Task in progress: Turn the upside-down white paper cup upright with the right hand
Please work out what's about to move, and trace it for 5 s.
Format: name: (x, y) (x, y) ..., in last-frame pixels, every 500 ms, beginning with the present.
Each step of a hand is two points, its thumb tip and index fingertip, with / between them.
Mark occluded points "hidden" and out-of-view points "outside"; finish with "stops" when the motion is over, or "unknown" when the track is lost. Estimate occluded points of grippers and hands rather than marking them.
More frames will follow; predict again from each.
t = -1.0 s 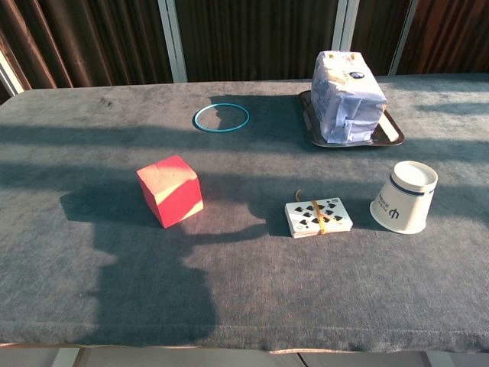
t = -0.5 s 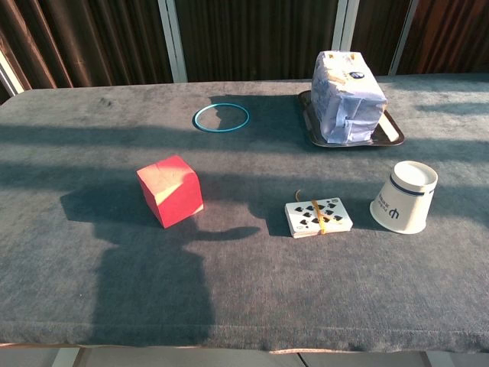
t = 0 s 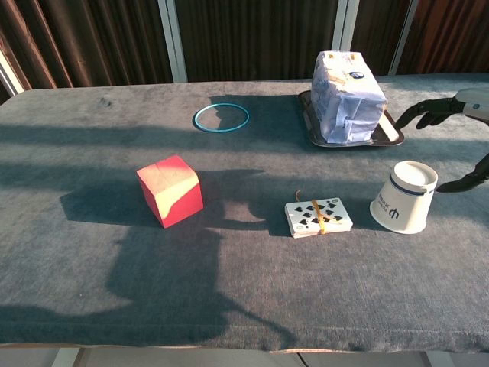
white paper cup: (403, 199) (403, 199) (398, 190) (394, 184) (402, 196) (417, 199) (421, 198) (418, 197) (417, 192) (409, 193) (425, 208)
right robot hand: (436, 190)/(397, 127) (420, 206)/(388, 161) (409, 200)/(391, 161) (405, 194)/(391, 155) (417, 207)/(400, 171) (442, 217)/(407, 171) (458, 218)/(402, 150) (438, 219)/(392, 170) (422, 215)/(394, 174) (412, 219)/(386, 178) (430, 235)/(392, 197)

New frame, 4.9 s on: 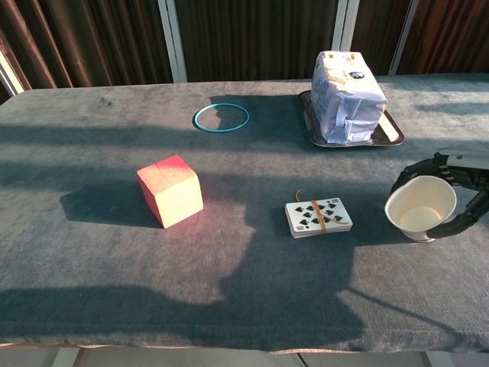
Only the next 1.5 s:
white paper cup: (420, 209) (442, 206) stops
right robot hand: (426, 234)/(392, 196) (442, 241)/(392, 197) (472, 188)/(420, 142) (487, 157)/(436, 109)

